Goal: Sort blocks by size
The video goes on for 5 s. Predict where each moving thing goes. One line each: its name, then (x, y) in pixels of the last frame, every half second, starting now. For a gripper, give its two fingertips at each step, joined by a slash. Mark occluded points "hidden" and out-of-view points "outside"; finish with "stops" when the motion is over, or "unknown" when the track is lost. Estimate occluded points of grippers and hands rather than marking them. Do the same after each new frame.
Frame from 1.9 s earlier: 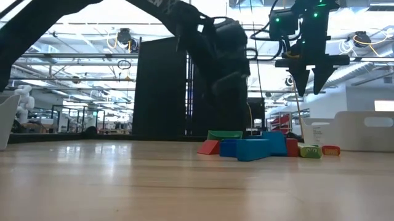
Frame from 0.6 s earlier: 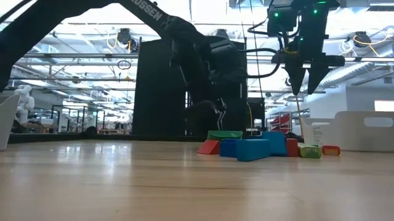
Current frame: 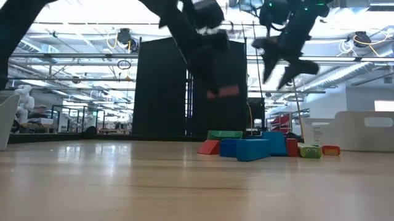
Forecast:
long red block: (223, 92) (222, 66) (222, 66) (223, 65) (226, 62) (228, 62) (258, 79) (316, 97) (346, 98) hidden hidden
robot's left gripper: (216, 87)/(217, 87) (216, 63)/(218, 62) (217, 61)/(219, 61) (217, 61)/(219, 61) (220, 58)/(223, 57) (222, 56)/(224, 56) (211, 57)/(219, 59) (215, 62)/(224, 62) (245, 79)/(254, 79) (257, 74)/(266, 71) (281, 111)/(296, 110)
robot's right gripper: (265, 84)/(278, 90) (227, 47)/(235, 61) (228, 48)/(236, 62) (230, 47)/(238, 60) (226, 54)/(234, 67) (228, 57)/(230, 60) (249, 79)/(251, 81) (315, 86)/(318, 86) (336, 93)/(352, 89) (320, 95)/(336, 93) (333, 94)/(348, 90)

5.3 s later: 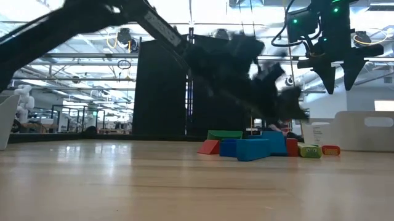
long yellow block: hidden hidden hidden (139, 143) (139, 143) (140, 143) (143, 143) (146, 143) (147, 143) (150, 143) (166, 134)
robot's left gripper: (291, 112)/(307, 111) (261, 146)/(276, 151) (219, 121)/(236, 126) (170, 107)/(181, 117) (151, 85)/(154, 90) (130, 99)/(116, 100) (139, 125)/(123, 130) (145, 126)/(129, 131) (153, 127)/(136, 132) (146, 137)/(130, 140) (142, 140)/(137, 139)
robot's right gripper: (332, 94)/(348, 90) (329, 94)/(344, 91) (313, 93)/(328, 92) (306, 92)/(320, 92) (297, 91)/(310, 91) (292, 89)/(306, 91) (290, 89)/(303, 90) stops

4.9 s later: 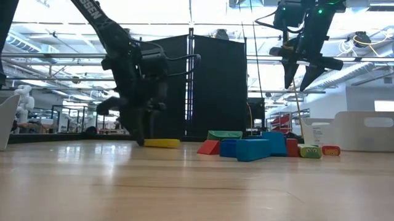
long yellow block: (161, 143) (188, 97) (205, 69) (209, 62) (210, 61) (210, 63) (249, 87) (332, 93) (325, 118) (323, 122) (323, 122)
robot's left gripper: (142, 140)/(136, 140) (173, 104)/(173, 102) (196, 65)/(198, 63) (197, 63)/(199, 61) (198, 62)/(200, 60) (199, 60)/(200, 59) (198, 60)/(200, 59) (197, 61)/(199, 60) (202, 64)/(204, 62) (216, 77)/(220, 74) (221, 109)/(231, 109)
robot's right gripper: (287, 88)/(301, 91) (261, 74)/(272, 81) (235, 51)/(244, 64) (217, 42)/(223, 57) (209, 49)/(216, 64) (211, 58)/(213, 61) (237, 80)/(239, 82) (329, 90)/(332, 89) (328, 92)/(349, 88) (320, 93)/(343, 90) (312, 96)/(331, 93)

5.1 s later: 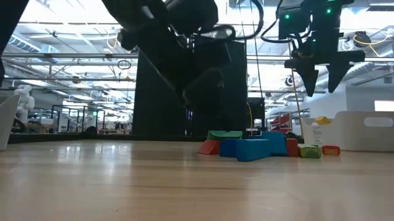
dark green block: (225, 136) (224, 133) (222, 104) (215, 45) (215, 33) (220, 18) (221, 15) (222, 12) (226, 22) hidden hidden
robot's left gripper: (220, 115)/(230, 118) (218, 133)/(223, 138) (220, 96)/(222, 96) (213, 34)/(215, 33) (215, 25)/(216, 23) (219, 12)/(220, 9) (221, 8)/(221, 6) (222, 6)/(222, 3) (218, 16)/(221, 7) (200, 43)/(207, 36) (202, 54)/(209, 49)
robot's right gripper: (311, 96)/(331, 93) (311, 96)/(330, 92) (288, 93)/(303, 93) (231, 41)/(233, 52) outside/(222, 19) outside/(222, 18) outside/(222, 16) (227, 3)/(225, 9) (224, 11)/(224, 13) (279, 75)/(280, 76) (322, 94)/(328, 92)

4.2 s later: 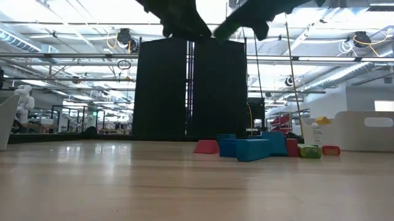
small teal block: (227, 141) (227, 141) (227, 141) (227, 141) (227, 141) (213, 125) (140, 76) (32, 39) hidden hidden hidden
robot's left gripper: (206, 34)/(212, 27) (200, 47)/(207, 41) (207, 61)/(213, 55) (232, 98)/(239, 95) (228, 138)/(234, 141) (228, 140)/(230, 140) (139, 71)/(138, 69) (37, 28)/(35, 24) outside (74, 46)/(79, 33) (159, 75)/(177, 69)
robot's right gripper: (228, 21)/(228, 23) (314, 89)/(316, 89) (320, 95)/(333, 91) (319, 96)/(336, 91) (320, 96)/(336, 91) (320, 97)/(336, 91) (305, 96)/(321, 93) (295, 94)/(310, 93) stops

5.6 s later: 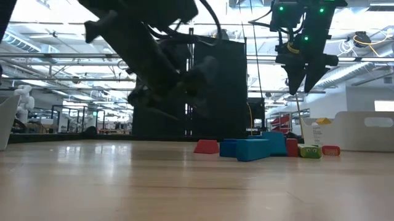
red triangular block: (206, 147) (206, 147) (201, 146) (207, 135) (220, 116) (230, 101) hidden hidden hidden hidden hidden
robot's left gripper: (184, 109)/(207, 105) (190, 121)/(215, 116) (189, 141)/(217, 137) (186, 153)/(207, 153) (201, 120)/(211, 119) (231, 87)/(240, 82) (81, 31)/(85, 23) outside (13, 35)/(17, 18) (186, 69)/(199, 59) (222, 96)/(224, 92)
robot's right gripper: (293, 94)/(306, 92) (290, 93)/(302, 92) (286, 92)/(298, 91) (285, 92)/(298, 91) (284, 92)/(297, 91) (275, 89)/(289, 91) (268, 86)/(281, 88) stops

